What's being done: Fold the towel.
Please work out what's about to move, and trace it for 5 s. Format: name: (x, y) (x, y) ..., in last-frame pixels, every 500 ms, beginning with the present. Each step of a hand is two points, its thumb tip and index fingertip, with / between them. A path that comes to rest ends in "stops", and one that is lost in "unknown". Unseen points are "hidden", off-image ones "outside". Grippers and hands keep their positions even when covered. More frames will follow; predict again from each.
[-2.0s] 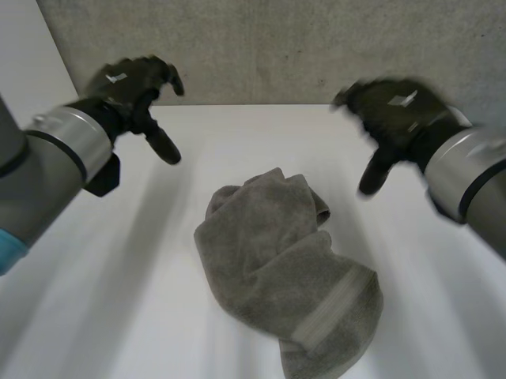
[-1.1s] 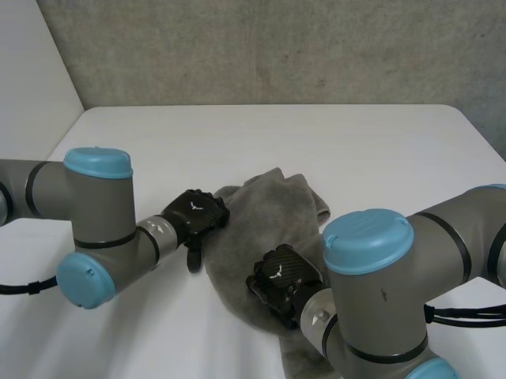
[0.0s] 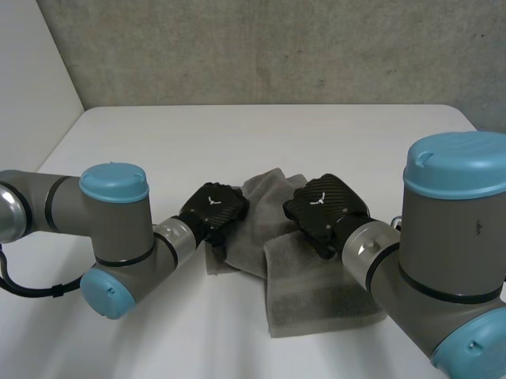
gray towel: (296, 253) (302, 249) (300, 237) (275, 228) (249, 220) (234, 214) (237, 212) (240, 210) (260, 206) (282, 190) (267, 132)
left robot hand: (221, 257)/(244, 217) (221, 261)/(245, 221) (224, 188)/(231, 166) (212, 210)/(221, 189) (199, 233)/(211, 213) (190, 244)/(204, 225) (185, 237)/(199, 219) (181, 230)/(194, 213) (174, 230)/(185, 213) (168, 233)/(175, 217) outside
right robot hand: (323, 253)/(290, 218) (334, 246)/(304, 211) (327, 218)/(300, 185) (340, 226)/(310, 185) (353, 233)/(319, 185) (361, 241)/(328, 193) (360, 249)/(337, 211) (359, 257)/(346, 230) (385, 241)/(378, 219) (421, 216)/(415, 195) outside

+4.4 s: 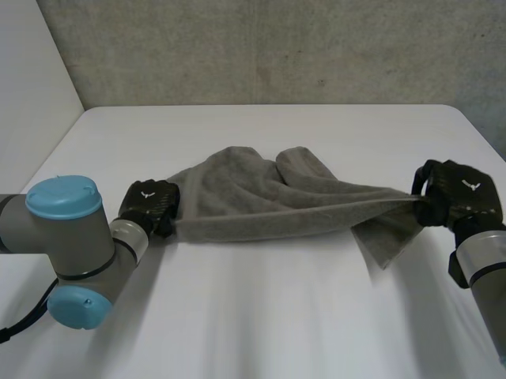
gray towel: (285, 202) (270, 144) (256, 86) (241, 28) (244, 183) (245, 183) (247, 185) (249, 193) (251, 201) (253, 200) (257, 204)
left robot hand: (168, 233)/(175, 217) outside outside outside (117, 208)/(125, 196) (111, 203)/(119, 190) (113, 207)/(121, 194) (93, 187)/(104, 173) (73, 167)/(86, 152) (114, 162)/(122, 151) (124, 170)/(129, 129)
right robot hand: (421, 216)/(415, 195) outside outside outside (357, 233)/(334, 215) (377, 238)/(364, 205) (379, 242)/(372, 222) (394, 207)/(379, 187) (410, 173)/(385, 152) (368, 171)/(356, 156) (384, 166)/(366, 120)

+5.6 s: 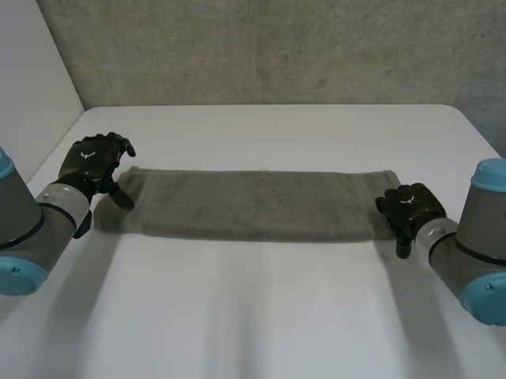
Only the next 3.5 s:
gray towel: (258, 205) (258, 205) (304, 212) (288, 217) (262, 218) (257, 217) (247, 219) (237, 220)
left robot hand: (130, 206)/(132, 155) (130, 212)/(131, 159) (128, 211)/(128, 158) (128, 212)/(129, 159) (135, 214)/(136, 160) (147, 216)/(150, 163) (173, 226)/(175, 175) (199, 235)/(201, 187)
right robot hand: (403, 255)/(380, 208) (402, 233)/(387, 203) (438, 180)/(423, 152) (351, 201)/(332, 169) (305, 221)/(286, 187) (330, 213)/(312, 180) (306, 229)/(288, 185) (281, 244)/(264, 191)

